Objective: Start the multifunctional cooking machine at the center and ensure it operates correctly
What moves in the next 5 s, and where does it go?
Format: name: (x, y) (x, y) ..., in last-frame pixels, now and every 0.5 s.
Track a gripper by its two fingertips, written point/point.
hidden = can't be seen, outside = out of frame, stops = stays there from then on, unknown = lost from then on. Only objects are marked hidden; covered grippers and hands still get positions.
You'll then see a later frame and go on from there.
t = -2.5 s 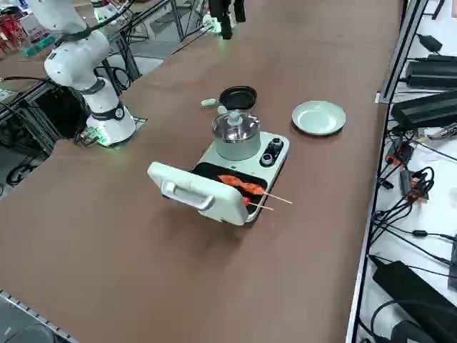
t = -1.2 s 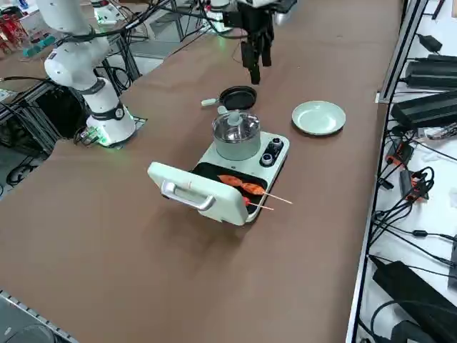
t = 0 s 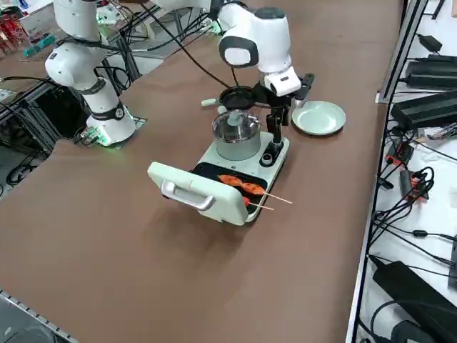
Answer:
gripper: (278, 141)/(286, 126) (275, 144)/(285, 130) (273, 145)/(285, 132) (272, 147)/(283, 136) (273, 147)/(283, 137) (271, 149)/(282, 139) (271, 150)/(281, 140) (273, 148)/(281, 141) (273, 148)/(280, 141) stops

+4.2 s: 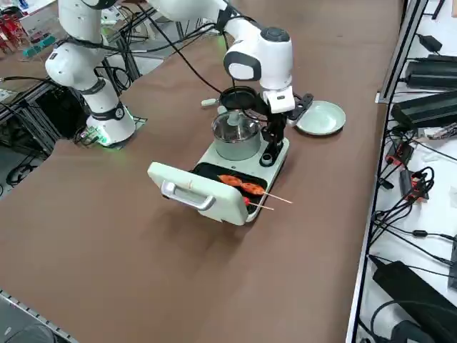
gripper: (274, 148)/(280, 141) (274, 148)/(278, 140) (274, 148)/(276, 140) (275, 148)/(275, 140) (275, 148)/(274, 140) (275, 149)/(272, 142) (276, 149)/(271, 142) (276, 150)/(270, 142) (278, 159)/(267, 143) (283, 140)/(276, 121) (276, 114)/(279, 93)

